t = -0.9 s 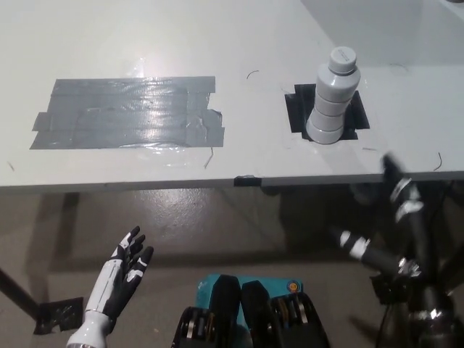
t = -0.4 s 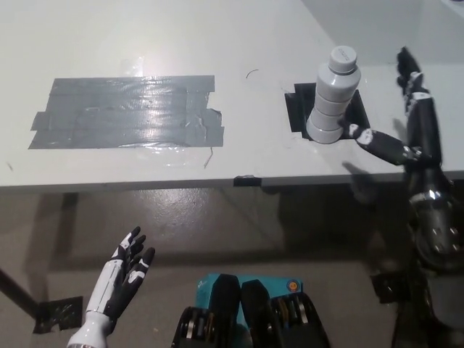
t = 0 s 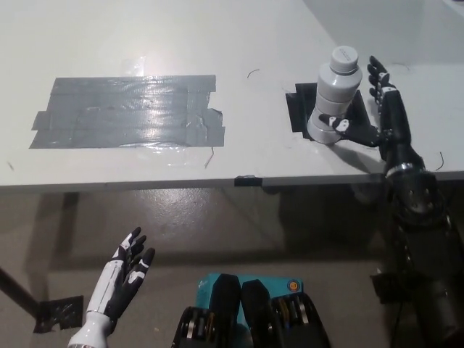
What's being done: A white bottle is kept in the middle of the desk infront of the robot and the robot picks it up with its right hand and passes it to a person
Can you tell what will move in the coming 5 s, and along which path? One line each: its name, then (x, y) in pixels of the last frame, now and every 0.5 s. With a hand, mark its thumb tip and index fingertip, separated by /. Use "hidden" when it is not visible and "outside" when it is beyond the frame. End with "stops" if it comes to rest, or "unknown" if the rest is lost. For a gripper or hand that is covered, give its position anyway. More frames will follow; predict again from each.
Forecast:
white plastic bottle: (334, 96) (333, 95) (331, 82) (335, 79) (279, 33) (262, 49) (251, 55) (235, 36) hidden hidden hidden
left robot hand: (152, 249)/(138, 228) (153, 250)/(139, 228) (150, 248)/(139, 228) (150, 245)/(140, 225) (151, 241)/(141, 220) (150, 238)/(141, 217) (148, 236)/(141, 216) (150, 236)/(141, 215) (152, 237)/(141, 216) (152, 237)/(142, 217) (151, 227)/(143, 208)
right robot hand: (320, 117)/(372, 57) (310, 112)/(355, 64) (310, 109)/(341, 77) (314, 98)/(344, 80) (260, 51)/(294, 28) (245, 68)/(275, 43) (236, 76)/(265, 48) (222, 90)/(258, 49) (223, 84)/(257, 20) (261, 139)/(296, 65) (299, 213)/(336, 132)

